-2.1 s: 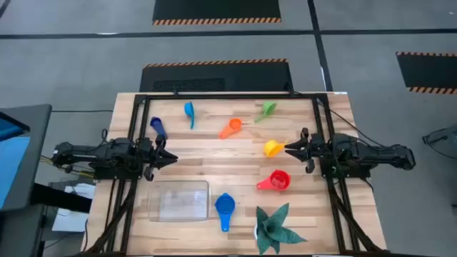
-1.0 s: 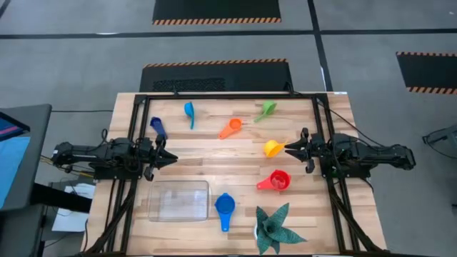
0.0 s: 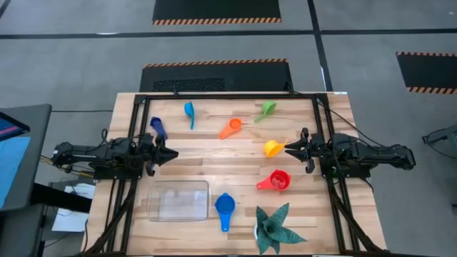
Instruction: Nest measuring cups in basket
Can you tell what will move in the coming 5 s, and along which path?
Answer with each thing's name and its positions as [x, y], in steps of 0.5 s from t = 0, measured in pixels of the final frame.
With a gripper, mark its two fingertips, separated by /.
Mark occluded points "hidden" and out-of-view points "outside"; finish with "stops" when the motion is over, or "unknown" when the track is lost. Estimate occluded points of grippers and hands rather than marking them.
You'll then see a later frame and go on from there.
red measuring cup: [276, 181] [276, 181] [276, 181] [276, 181] [276, 181] [276, 181] [276, 181] [276, 181] [274, 180] [262, 175] [239, 159]
robot's left gripper: [178, 154]/[178, 156] [178, 148]/[178, 150] [176, 137]/[176, 138] [174, 131]/[174, 132] stops
robot's right gripper: [285, 151]/[285, 147] [286, 150]/[285, 145] [288, 147]/[287, 143] [323, 129]/[319, 123] [279, 131]/[278, 125] [285, 158]/[286, 154] [282, 173]/[283, 168] [279, 172]/[280, 167] [278, 174]/[279, 169] [268, 173]/[268, 172] [238, 147]/[238, 146]

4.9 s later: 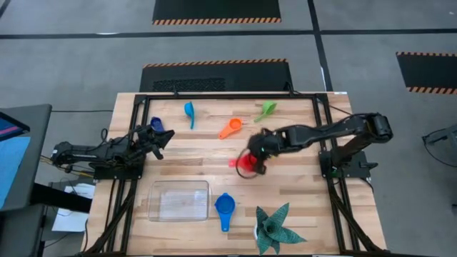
red measuring cup: [246, 162] [212, 149] [193, 157] [185, 179] [179, 196] [183, 198] [184, 203] [184, 199] [186, 200] [188, 200] [191, 201]
robot's right gripper: [247, 153]/[247, 153] [212, 128]/[212, 128] [176, 147]/[176, 146] [175, 173]/[175, 173] [184, 190]/[184, 190] [191, 189]/[191, 189] [188, 195]/[188, 195] [190, 192]/[190, 192] [190, 193]/[192, 188] [189, 193]/[192, 186] [186, 179]/[187, 172]

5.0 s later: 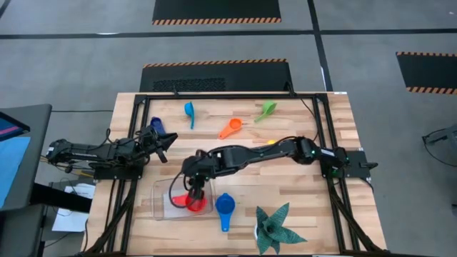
robot's left gripper: [177, 135]/[178, 136] [182, 144]/[182, 146] [191, 152]/[191, 152] [201, 163]/[201, 163] [202, 176]/[202, 176] [204, 164]/[204, 164] [182, 162]/[182, 162] [167, 151]/[167, 151] [158, 140]/[158, 140] stops
robot's right gripper: [186, 179]/[187, 172] [212, 130]/[215, 126] [254, 116]/[257, 113] [249, 122]/[252, 119] [248, 124]/[250, 122] [248, 126]/[250, 123] [250, 125]/[252, 122] [250, 142]/[251, 139] [231, 171]/[231, 168] [225, 181]/[225, 178] [220, 189]/[221, 185]

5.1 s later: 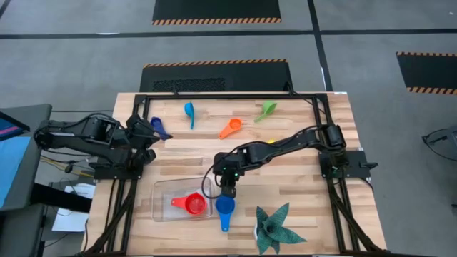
large blue measuring cup: [225, 209] [225, 209] [225, 209] [225, 209] [227, 209] [235, 210] [234, 209] [238, 184] [203, 181] [183, 192] [181, 191]
robot's right gripper: [219, 188]/[220, 183] [224, 199]/[224, 191] [229, 196]/[230, 188] [229, 199]/[230, 192] [226, 201]/[227, 194] [226, 206]/[228, 199] [230, 201]/[230, 201] [239, 175]/[239, 174] [203, 174]/[203, 174] [189, 183]/[189, 183] [191, 179]/[191, 179]

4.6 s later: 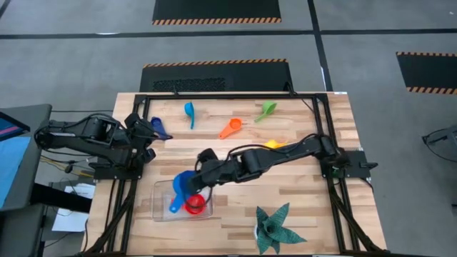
large blue measuring cup: [183, 188] [180, 193] [180, 197] [185, 202] [185, 203] [183, 204] [182, 208] [182, 207] [183, 206] stops
robot's right gripper: [190, 180]/[190, 179] [190, 183]/[190, 183] [190, 197]/[190, 197] [196, 201]/[196, 201] [196, 203]/[197, 203] [194, 203]/[198, 203] [193, 206]/[198, 207] [193, 205]/[198, 206] [193, 206]/[198, 207] stops

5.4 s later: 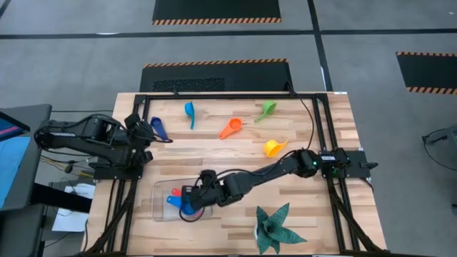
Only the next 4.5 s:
robot's left gripper: [156, 140]/[156, 140] [156, 146]/[156, 146] [179, 151]/[179, 151] [191, 176]/[191, 176] [188, 196]/[188, 196] [187, 192]/[187, 192] [183, 189]/[183, 189] [173, 202]/[173, 202] stops
robot's right gripper: [190, 195]/[194, 195] [180, 153]/[185, 150] [246, 120]/[251, 116] [277, 125]/[282, 122] [266, 147]/[269, 144] [263, 136]/[265, 132] [262, 140]/[264, 136] stops

